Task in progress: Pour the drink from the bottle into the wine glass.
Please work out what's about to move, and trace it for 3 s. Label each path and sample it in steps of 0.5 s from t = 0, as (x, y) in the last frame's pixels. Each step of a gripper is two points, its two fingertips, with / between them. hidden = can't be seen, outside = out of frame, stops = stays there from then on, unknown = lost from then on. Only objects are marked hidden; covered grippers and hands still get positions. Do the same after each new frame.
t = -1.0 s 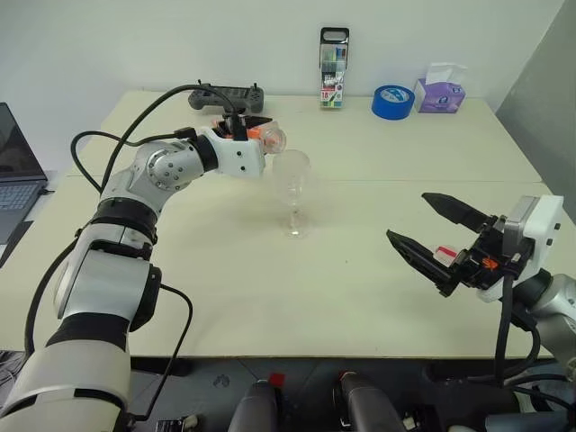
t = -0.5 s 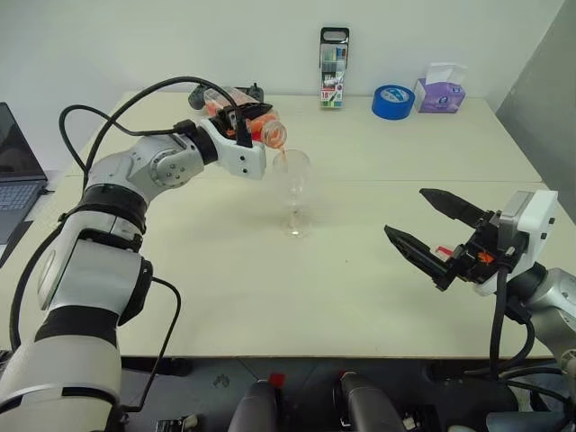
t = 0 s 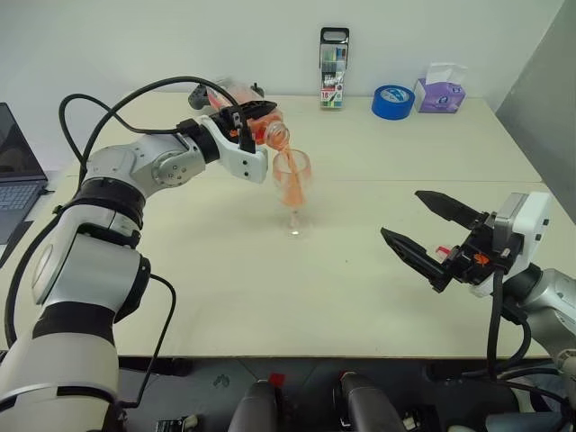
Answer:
clear bottle of orange drink: (246, 111) (246, 110) (244, 103) (202, 117) (178, 159) (168, 180) (167, 183)
left gripper: (277, 104)/(254, 135) (278, 105)/(254, 135) (273, 87)/(256, 120) (220, 101)/(181, 103) (189, 138)/(152, 146) (183, 160)/(133, 168) (187, 168)/(124, 177)
right gripper: (415, 193)/(381, 229) (411, 193)/(377, 229) (406, 185)/(373, 222) (353, 110)/(318, 159) (298, 134)/(268, 175) (277, 146)/(249, 183) (276, 147)/(249, 185)

